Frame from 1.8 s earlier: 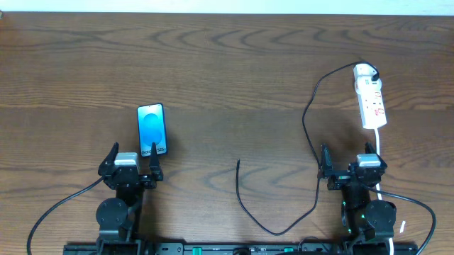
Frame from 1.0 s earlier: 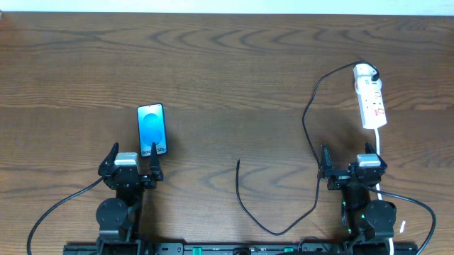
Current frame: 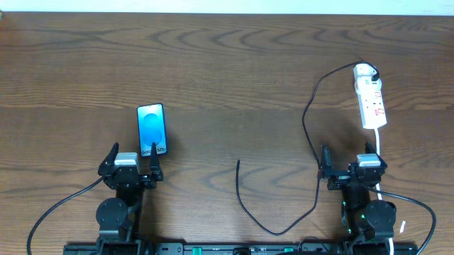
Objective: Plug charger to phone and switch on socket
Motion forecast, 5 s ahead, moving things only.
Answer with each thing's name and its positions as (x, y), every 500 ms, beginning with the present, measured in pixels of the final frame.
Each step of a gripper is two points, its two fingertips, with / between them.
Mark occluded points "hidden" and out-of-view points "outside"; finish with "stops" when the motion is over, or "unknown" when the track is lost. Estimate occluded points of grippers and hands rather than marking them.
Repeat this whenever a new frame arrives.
robot's left gripper: (119, 145)/(153, 145) (119, 145)/(153, 145) (119, 145)/(153, 145) (119, 145)/(153, 145) (118, 145)/(152, 145) (118, 145)/(152, 146) (111, 138)/(147, 138) (105, 119)/(144, 120) (104, 105)/(143, 106) (102, 99)/(142, 100) (103, 93)/(142, 95)

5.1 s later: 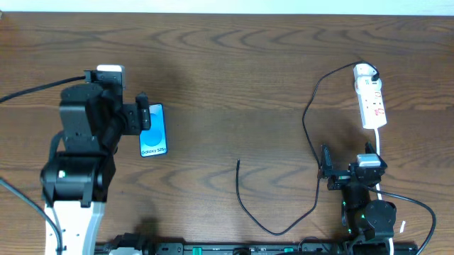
robot's left gripper: (105, 94)/(143, 96) (109, 86)/(146, 89) (117, 89)/(152, 91) (122, 98)/(155, 100) (122, 98)/(155, 100) (123, 102)/(156, 104) (130, 111)/(160, 113) (136, 122)/(164, 124) (136, 121)/(165, 120) (133, 122)/(161, 118) (135, 128)/(162, 125)

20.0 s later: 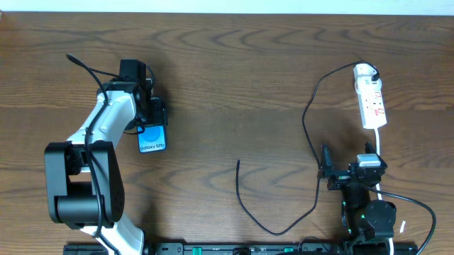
robot's left gripper: (138, 122)/(162, 120) (138, 121)/(161, 120) (138, 121)/(161, 119) (139, 127)/(162, 125) (140, 130)/(163, 128) (140, 130)/(163, 128) (137, 130)/(166, 127) (137, 131)/(166, 129) (137, 133)/(166, 131) stops

